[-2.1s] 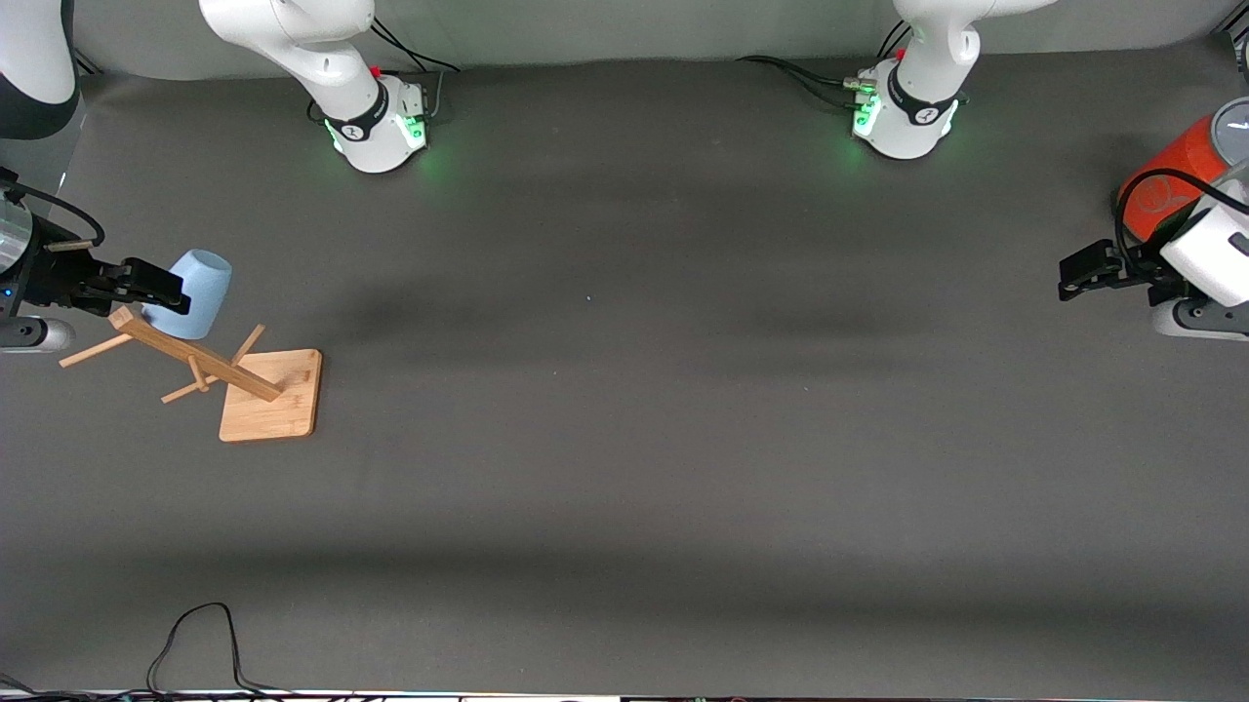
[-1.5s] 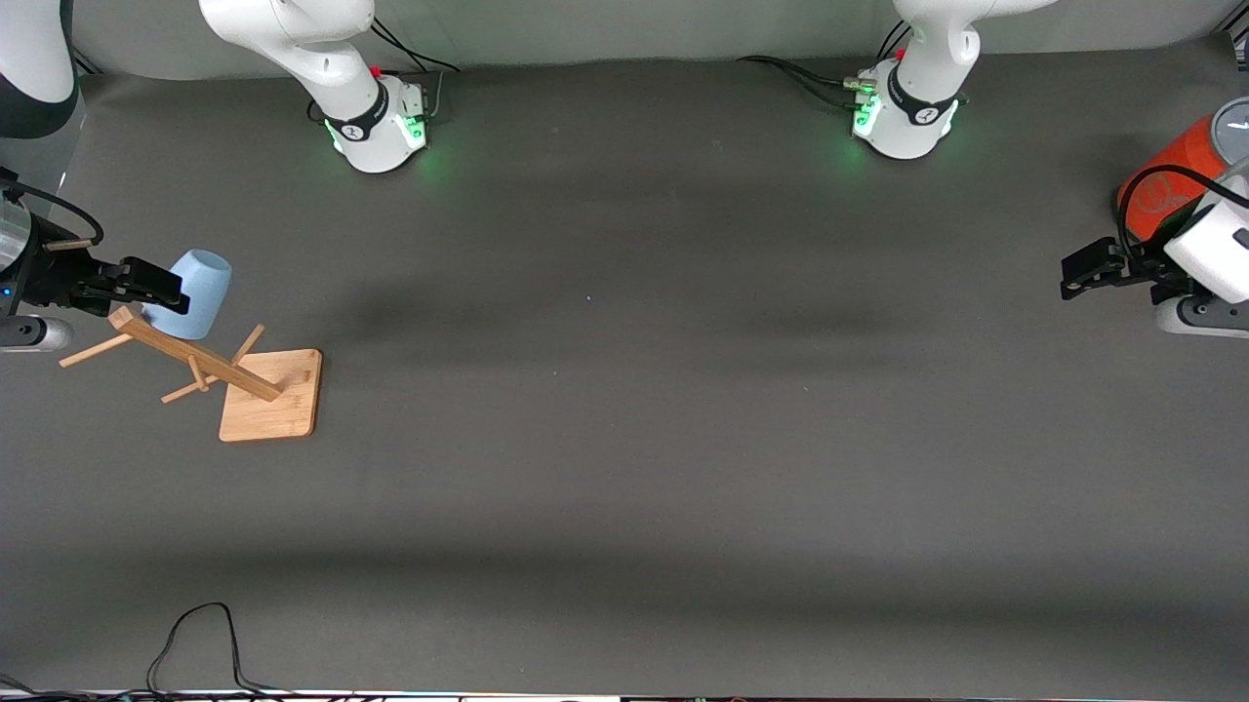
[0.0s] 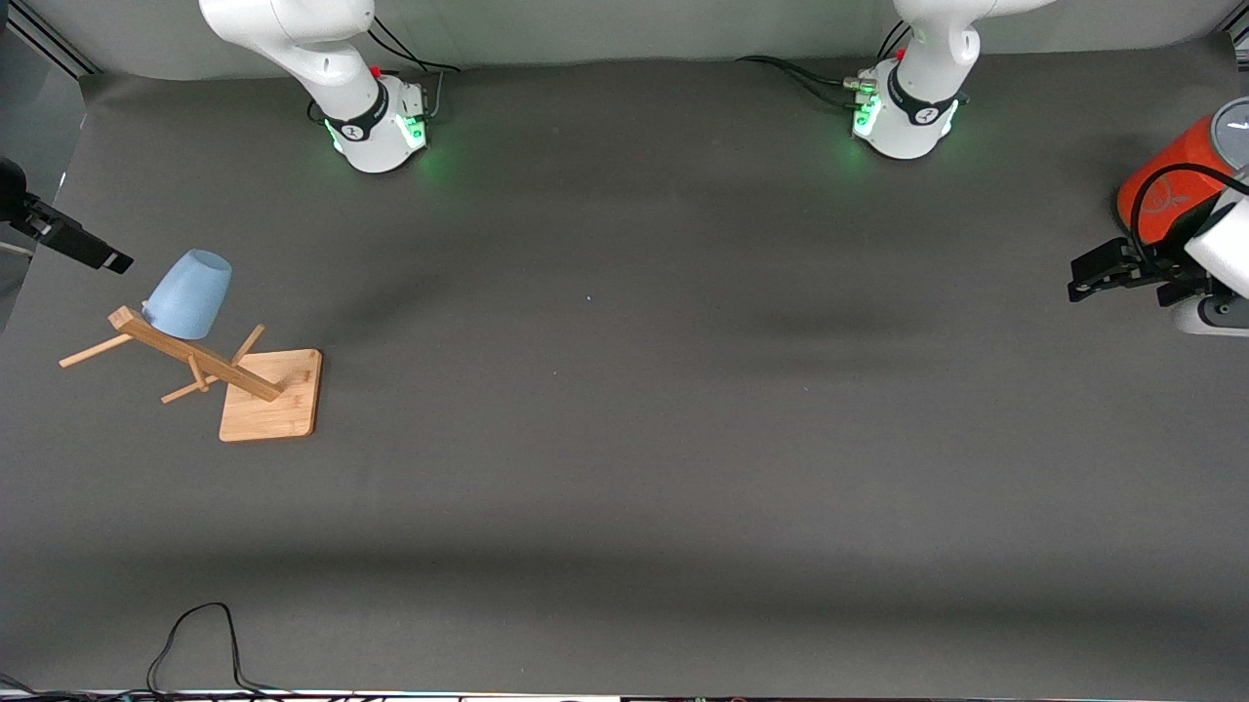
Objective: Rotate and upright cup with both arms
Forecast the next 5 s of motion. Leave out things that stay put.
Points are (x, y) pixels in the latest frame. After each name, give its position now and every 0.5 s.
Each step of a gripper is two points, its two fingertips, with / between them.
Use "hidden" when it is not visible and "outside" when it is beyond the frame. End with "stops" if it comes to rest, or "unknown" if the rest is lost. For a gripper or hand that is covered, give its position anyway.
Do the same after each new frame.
light blue cup: (189, 293) (189, 293) (189, 293) (191, 294) (197, 273) (202, 249) (286, 236) (446, 233) (577, 239) (626, 273) (673, 306)
robot's right gripper: (75, 233)/(126, 266) (114, 257)/(156, 296) (160, 281)/(197, 318) (179, 291)/(214, 326) (184, 296)/(213, 326) (181, 272)/(211, 302) (229, 214)/(259, 250) (399, 181)/(425, 223) (582, 232)/(598, 278) (652, 264)/(659, 304) (658, 290)/(658, 328)

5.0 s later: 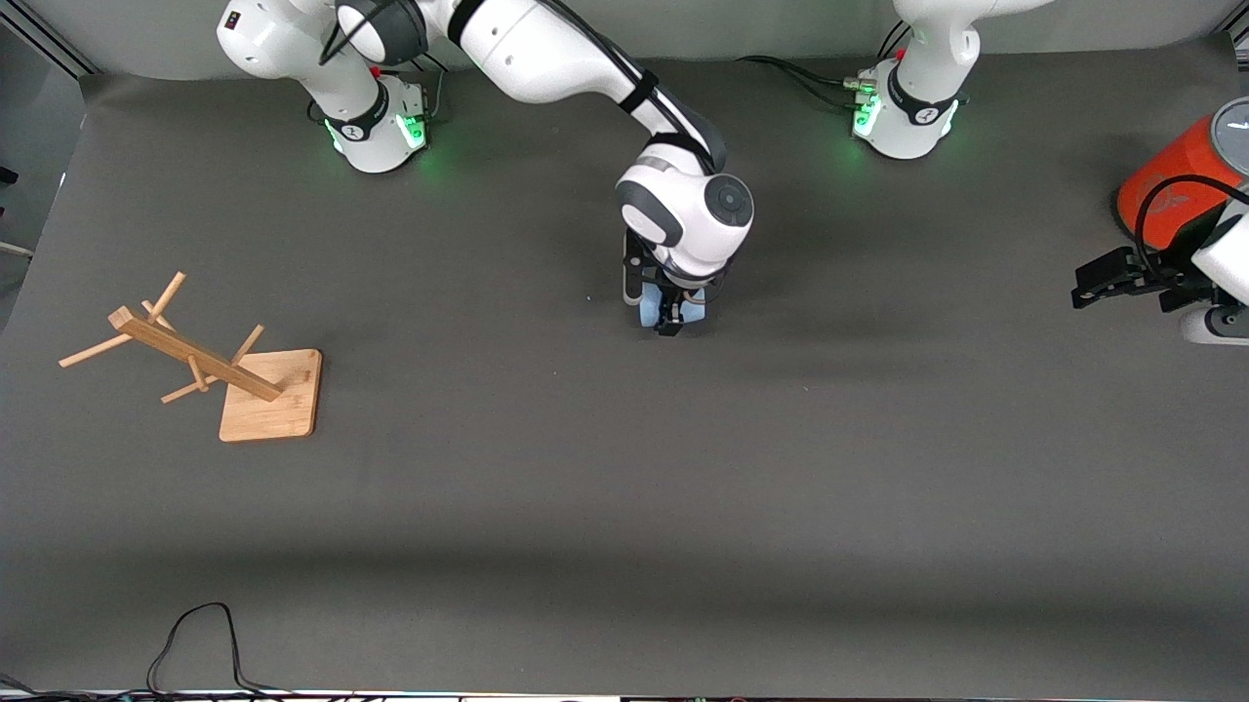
robot's left gripper: (1079, 301)/(1161, 304) (1078, 301)/(1160, 304) (1075, 302)/(1156, 305) (1068, 305)/(1149, 309) (1058, 311)/(1137, 315) (981, 310)/(1059, 309) (893, 311)/(969, 302) (764, 317)/(832, 300) (669, 293)/(722, 276) (645, 305)/(690, 287) (643, 298)/(682, 283)
robot's right gripper: (658, 290)/(658, 328) (662, 295)/(661, 333) (661, 295)/(662, 341) (624, 257)/(630, 311) (499, 224)/(527, 286) (298, 231)/(349, 285) (152, 251)/(214, 281) (116, 283)/(185, 289) (110, 299)/(181, 297) (106, 298)/(177, 296) (104, 311)/(175, 309)

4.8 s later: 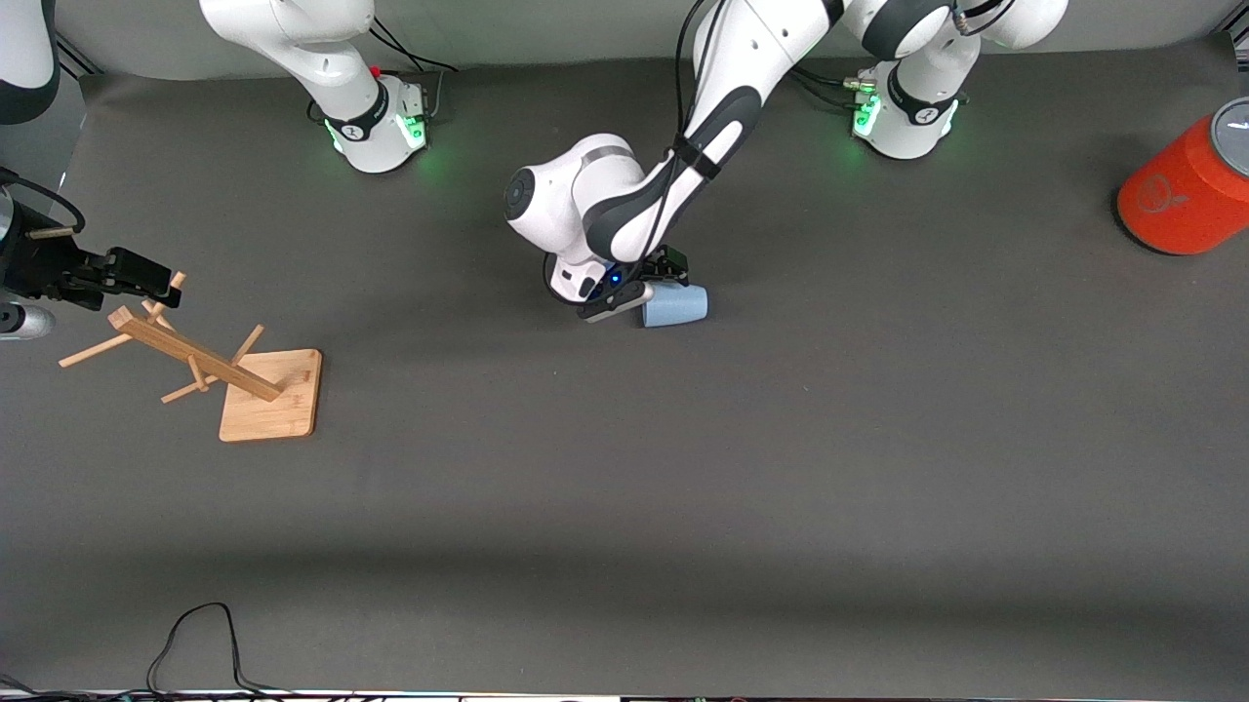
light blue cup: (675, 304) (675, 304) (710, 329) (745, 354) (780, 378) (719, 343) (648, 301) stops
robot's left gripper: (641, 299)/(684, 282) (656, 298)/(681, 287) (681, 297)/(684, 296) (756, 358)/(759, 357) (802, 376)/(805, 374) (741, 336)/(744, 335) (656, 288)/(659, 287) (656, 292)/(660, 291) (644, 305)/(683, 288) (738, 309)/(801, 300) (956, 344)/(1032, 340)

